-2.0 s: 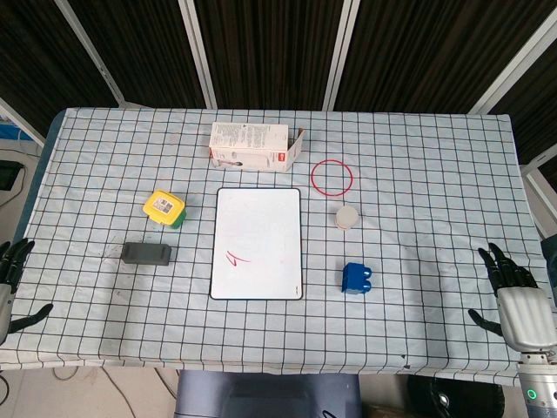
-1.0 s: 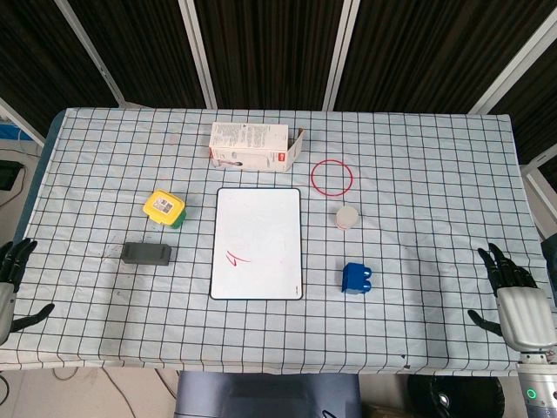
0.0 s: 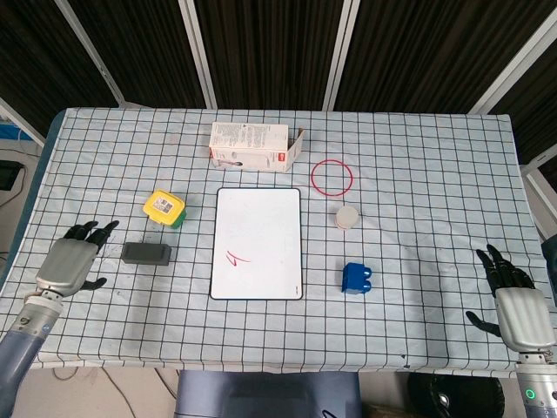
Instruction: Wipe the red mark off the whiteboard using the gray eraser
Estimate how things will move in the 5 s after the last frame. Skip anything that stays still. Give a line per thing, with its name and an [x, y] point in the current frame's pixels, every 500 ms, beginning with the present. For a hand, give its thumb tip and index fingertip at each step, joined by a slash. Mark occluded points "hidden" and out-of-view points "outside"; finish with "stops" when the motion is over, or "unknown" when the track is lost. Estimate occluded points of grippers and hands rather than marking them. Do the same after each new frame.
gray eraser: [146, 253] [146, 253] [146, 253] [146, 253] [147, 253] [148, 253] [148, 254] [157, 254] [178, 255] [219, 237] [234, 240]
left robot hand: [106, 280]/[118, 222] [120, 263]/[135, 213] [124, 265]/[140, 225] [131, 263]/[146, 228] [136, 263]/[152, 231] [139, 264]/[156, 235] [140, 265]/[154, 238] [148, 265]/[162, 238] [167, 266]/[185, 238] [207, 248]/[228, 219] [222, 251]/[246, 223]

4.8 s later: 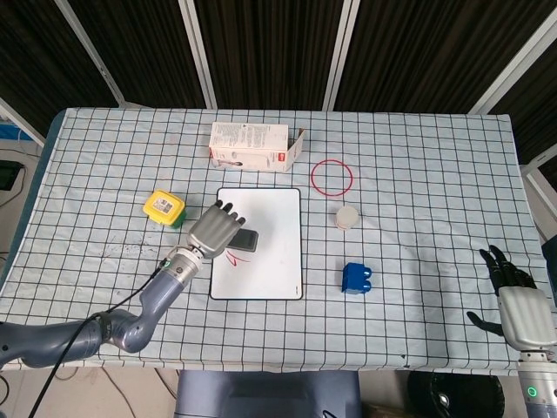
gray eraser: [233, 238] [236, 243] [236, 253] [237, 263] [244, 261] [252, 247] [246, 246] [224, 246] [177, 257] [135, 259] [150, 261]
left robot hand: [221, 249]/[245, 220] [224, 253]/[248, 226] [223, 262]/[249, 237] [224, 272]/[251, 247] [231, 269]/[258, 245] [238, 257]/[265, 233] [233, 256]/[258, 229] [212, 257]/[234, 229] [166, 269]/[184, 241] [126, 273]/[139, 243] [142, 273]/[154, 245]

